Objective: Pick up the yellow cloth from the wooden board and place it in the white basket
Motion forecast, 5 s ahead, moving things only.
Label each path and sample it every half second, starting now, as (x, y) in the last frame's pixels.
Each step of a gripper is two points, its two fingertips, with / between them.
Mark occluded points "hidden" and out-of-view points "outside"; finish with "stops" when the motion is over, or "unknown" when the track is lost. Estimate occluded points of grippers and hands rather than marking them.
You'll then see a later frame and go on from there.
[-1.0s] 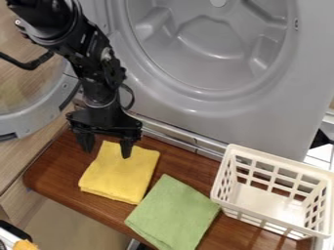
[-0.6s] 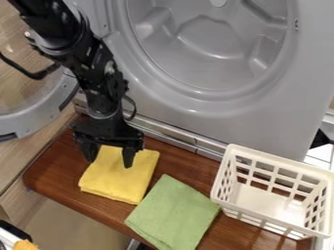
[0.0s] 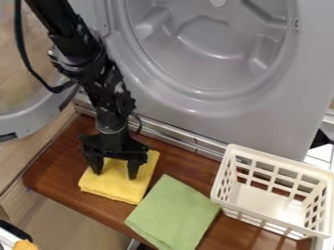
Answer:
yellow cloth: (120, 173) (121, 173) (124, 175) (115, 168) (137, 159) (199, 169) (261, 180) (268, 188) (275, 200) stops
black robot gripper: (98, 174)/(132, 180) (103, 176)/(132, 181) (115, 176)/(129, 180) (110, 165)/(122, 169) (134, 152)/(146, 157) (195, 163)/(210, 166) (257, 174)/(273, 176) (265, 184)/(281, 184) (271, 201)/(286, 201) (265, 201)/(285, 204) (250, 196)/(276, 201)

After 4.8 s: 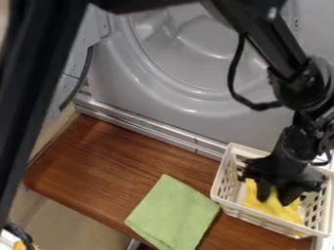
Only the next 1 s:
black robot gripper: (261, 201)/(284, 205) (234, 187)/(264, 196) (207, 173)/(244, 186)

